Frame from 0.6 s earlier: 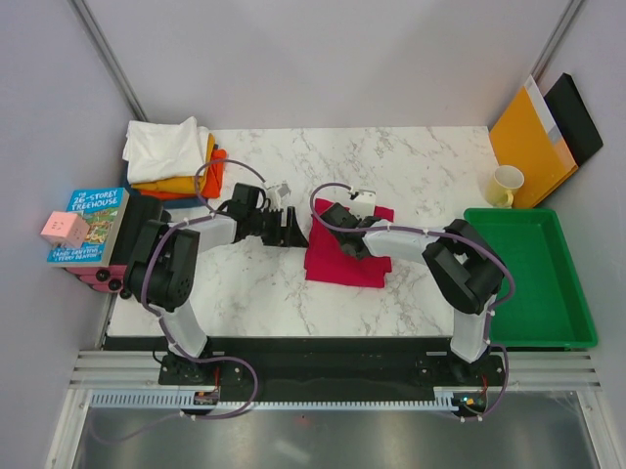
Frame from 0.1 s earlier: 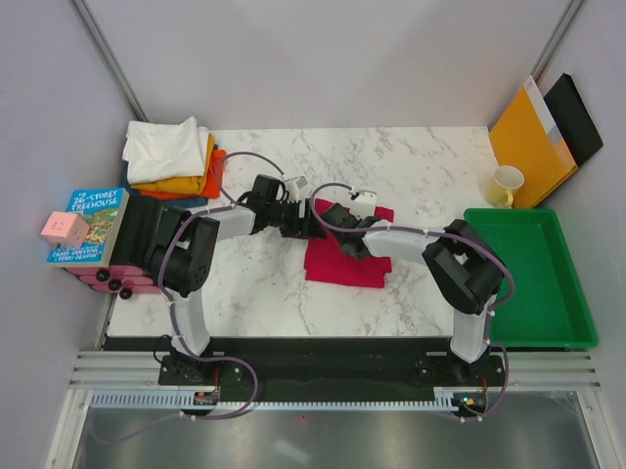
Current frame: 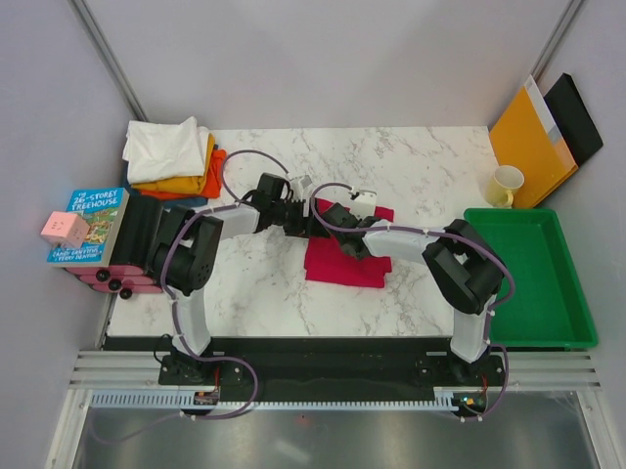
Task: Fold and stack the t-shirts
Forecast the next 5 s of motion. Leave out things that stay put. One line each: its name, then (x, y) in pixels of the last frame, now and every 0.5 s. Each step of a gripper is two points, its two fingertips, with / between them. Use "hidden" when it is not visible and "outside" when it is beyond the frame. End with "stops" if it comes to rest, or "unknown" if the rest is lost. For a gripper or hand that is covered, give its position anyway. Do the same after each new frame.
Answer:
folded red t-shirt: (348, 244) (348, 244) (345, 245) (329, 241) (311, 226) (274, 198) (232, 172) (209, 161) (194, 155) (186, 155) (179, 155)
robot's left gripper: (313, 236)/(329, 236) (325, 240)/(325, 240) (322, 238)/(322, 238) (312, 223)/(312, 223) (301, 227)/(301, 227) (272, 159)/(272, 159) (228, 154)/(228, 154) (215, 138)/(215, 138) (172, 128)/(172, 128) (151, 136)/(151, 136) (141, 151)/(141, 151)
robot's right gripper: (354, 241)/(359, 242) (354, 241)/(359, 242) (344, 235)/(369, 238) (340, 200)/(371, 207) (348, 208)/(379, 215) (349, 211)/(380, 217) (348, 216)/(379, 222) (349, 221)/(380, 226) (347, 222)/(377, 227) stops

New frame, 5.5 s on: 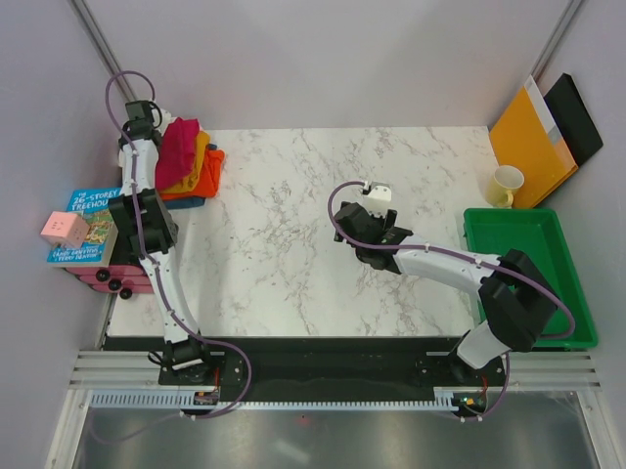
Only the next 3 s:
robot's left gripper: (136, 159)/(136, 159) (119, 138)/(151, 147) (166, 146)/(182, 149) (161, 152)/(188, 155) (147, 130)/(147, 130) (140, 157)/(140, 157) (133, 147)/(164, 146)
robot's right gripper: (346, 227)/(375, 232) (337, 230)/(366, 233) (331, 228)/(361, 230) (333, 231)/(363, 233) (330, 230)/(360, 232) (341, 240)/(371, 243) (339, 243)/(369, 245)

